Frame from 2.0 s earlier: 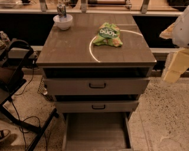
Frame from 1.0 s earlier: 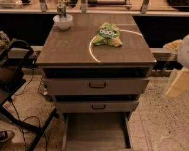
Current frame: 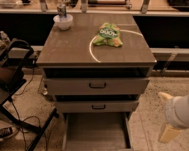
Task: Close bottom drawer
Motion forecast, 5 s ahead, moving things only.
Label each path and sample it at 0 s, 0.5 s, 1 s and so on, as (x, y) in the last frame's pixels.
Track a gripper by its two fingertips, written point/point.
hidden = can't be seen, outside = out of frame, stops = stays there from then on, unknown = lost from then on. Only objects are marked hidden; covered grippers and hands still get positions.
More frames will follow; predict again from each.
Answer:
robot gripper: (159, 93)/(160, 141) (156, 109)/(158, 148) (155, 115)/(157, 150) (150, 121)/(153, 150) (144, 134)/(148, 150) (140, 147)/(145, 150) outside outside outside outside outside

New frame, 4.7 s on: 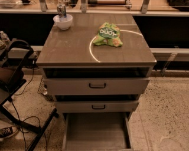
grey drawer with black handle: (97, 133) (97, 133) (97, 133) (97, 132) (97, 131) (97, 130) stops

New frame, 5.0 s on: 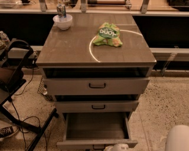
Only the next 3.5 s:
grey drawer with black handle: (97, 129) (97, 125) (97, 124) (97, 124) (97, 124) (97, 121) (97, 119) (97, 115)
robot gripper: (105, 148)/(107, 150) (104, 142)/(107, 150) (104, 143)/(107, 150) (104, 146)/(106, 150) (106, 145)/(107, 149) (109, 139)/(110, 143) (113, 133)/(113, 137) (110, 125)/(111, 128)

